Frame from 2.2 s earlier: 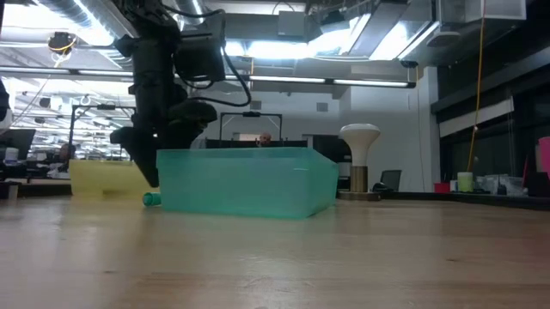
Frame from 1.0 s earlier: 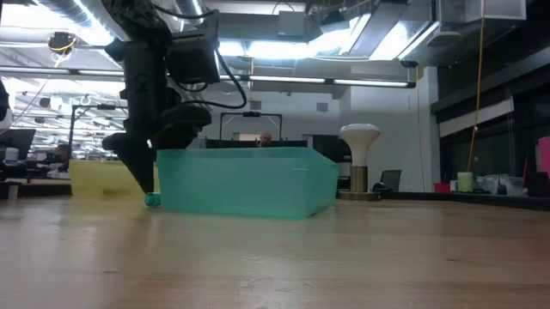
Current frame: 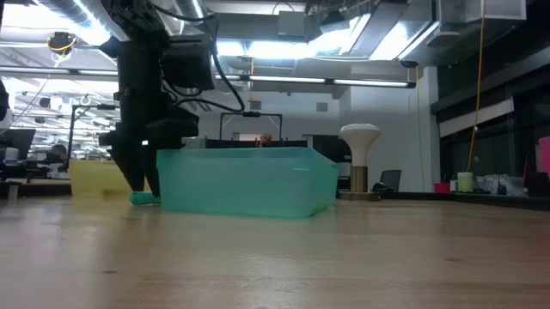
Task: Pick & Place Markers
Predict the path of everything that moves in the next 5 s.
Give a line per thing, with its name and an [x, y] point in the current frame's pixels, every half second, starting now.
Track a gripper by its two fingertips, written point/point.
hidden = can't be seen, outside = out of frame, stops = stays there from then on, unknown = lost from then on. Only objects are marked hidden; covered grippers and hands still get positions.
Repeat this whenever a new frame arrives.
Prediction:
teal marker: [164, 197] [161, 197] [163, 183] [169, 158] [175, 133] hidden hidden hidden hidden hidden hidden
robot's left gripper: [140, 194]/[158, 196] [128, 201]/[145, 206] [130, 204]/[139, 206] [116, 205]/[119, 205] [129, 162]/[132, 162] [173, 91]/[177, 88] [217, 56]/[220, 52] outside outside outside outside

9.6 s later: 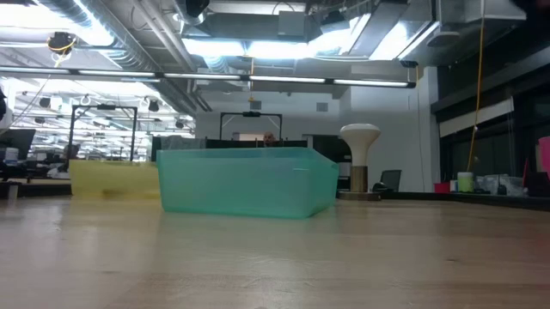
robot's left gripper: outside outside outside outside outside outside outside outside [167, 8]/outside [118, 32]/outside outside
robot's right gripper: outside outside outside outside outside outside outside outside outside/[517, 94] [468, 35]/[439, 65] outside/[428, 40]

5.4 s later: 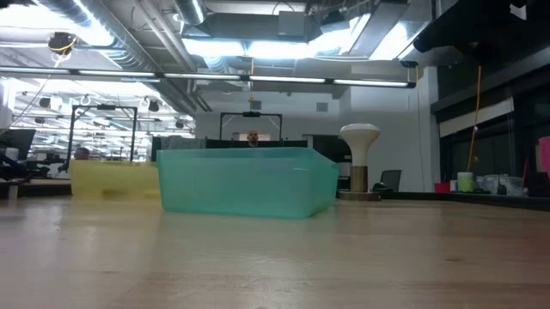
robot's right gripper: outside/[426, 40] outside/[425, 39] outside/[426, 39] outside/[425, 37] outside/[423, 28] outside/[415, 26] outside/[414, 25] outside/[410, 23] outside/[408, 20] outside/[397, 26] outside/[397, 25]

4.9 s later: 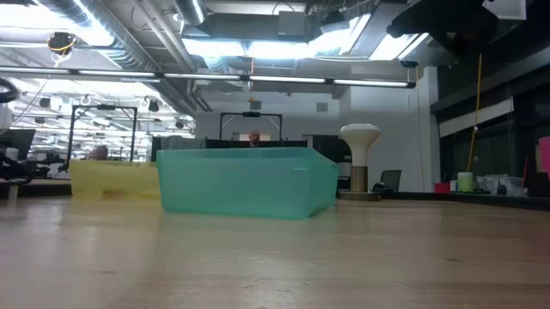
robot's right gripper: outside/[397, 25] outside/[397, 25] outside/[398, 25] outside/[397, 24] outside/[400, 22] outside/[403, 21] outside/[403, 21] outside/[403, 21] outside/[404, 21] outside/[402, 15] outside/[400, 12]

